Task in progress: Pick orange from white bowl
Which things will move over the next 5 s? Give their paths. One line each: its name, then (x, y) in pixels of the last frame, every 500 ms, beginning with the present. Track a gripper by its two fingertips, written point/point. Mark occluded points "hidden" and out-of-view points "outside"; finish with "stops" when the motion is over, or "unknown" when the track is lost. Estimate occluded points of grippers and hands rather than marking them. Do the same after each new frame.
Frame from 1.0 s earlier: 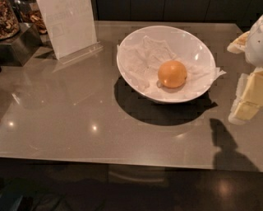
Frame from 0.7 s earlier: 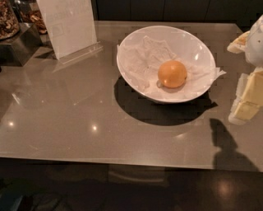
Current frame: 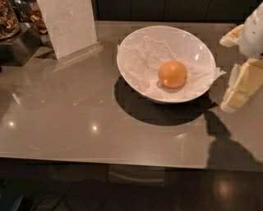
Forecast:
robot gripper: (225, 110)/(220, 42) (217, 103)/(212, 43) (209, 96)/(204, 44) (200, 91)/(196, 46) (191, 89)/(187, 50) (182, 87)/(178, 55) (178, 88)/(174, 54) (178, 88)/(173, 52) (175, 88)/(169, 51) (176, 89)/(170, 53) (176, 91)/(171, 59)

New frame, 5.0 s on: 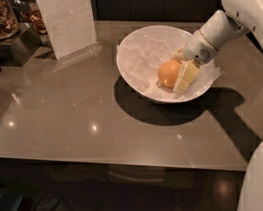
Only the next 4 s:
orange: (172, 74) (172, 74) (172, 75) (173, 75) (175, 77) (175, 71) (173, 67) (172, 65) (173, 63)
white paper liner: (165, 70) (165, 70) (166, 71) (166, 71) (167, 71) (166, 69) (165, 67) (164, 66) (164, 64)
robot gripper: (176, 91)/(171, 59) (174, 91)/(172, 61) (172, 90)/(173, 63) (171, 90)/(174, 65) (173, 90)/(177, 66) (173, 85)/(176, 61) (171, 82)/(175, 56) (171, 81)/(174, 53) (171, 81)/(174, 51)

